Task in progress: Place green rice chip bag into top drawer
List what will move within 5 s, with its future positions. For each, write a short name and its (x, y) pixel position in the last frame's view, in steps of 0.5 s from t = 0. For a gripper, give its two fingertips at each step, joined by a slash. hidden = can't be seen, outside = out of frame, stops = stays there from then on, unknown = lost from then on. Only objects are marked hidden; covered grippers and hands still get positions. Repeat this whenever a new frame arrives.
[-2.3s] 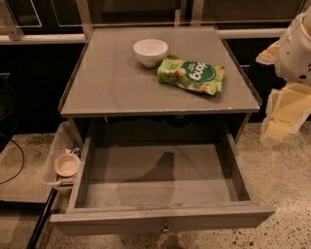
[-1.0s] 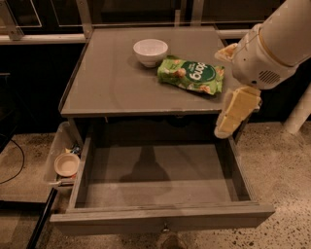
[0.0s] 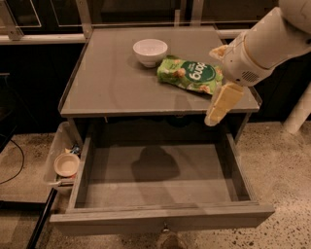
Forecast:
robot gripper: (209, 53)/(208, 124) (208, 52)/(205, 116) (206, 55)/(202, 112) (203, 59)/(198, 108) (197, 57)/(192, 105) (190, 54)/(187, 99) (187, 55)/(185, 92) (185, 60)/(183, 86) (183, 64)/(182, 79) stops

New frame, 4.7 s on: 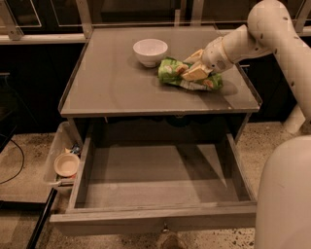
green rice chip bag: (190, 75) (190, 78) (195, 82) (201, 90) (206, 106) (211, 122) (206, 143) (200, 146) (187, 158) (176, 163) (172, 165)
robot gripper: (183, 63)/(182, 76) (182, 65)/(182, 79) (187, 68)/(187, 82) (193, 74)/(193, 89) (199, 89)/(198, 105) (204, 104)/(203, 121) (199, 127)/(198, 142) (194, 131)/(193, 146) (181, 143)/(180, 157) (172, 149)/(170, 162) (167, 151)/(165, 164)

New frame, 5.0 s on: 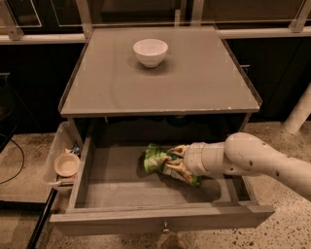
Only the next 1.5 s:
robot gripper: (167, 151)/(165, 164) (167, 152)/(165, 166) (173, 142)/(168, 177) (180, 130)/(172, 186)

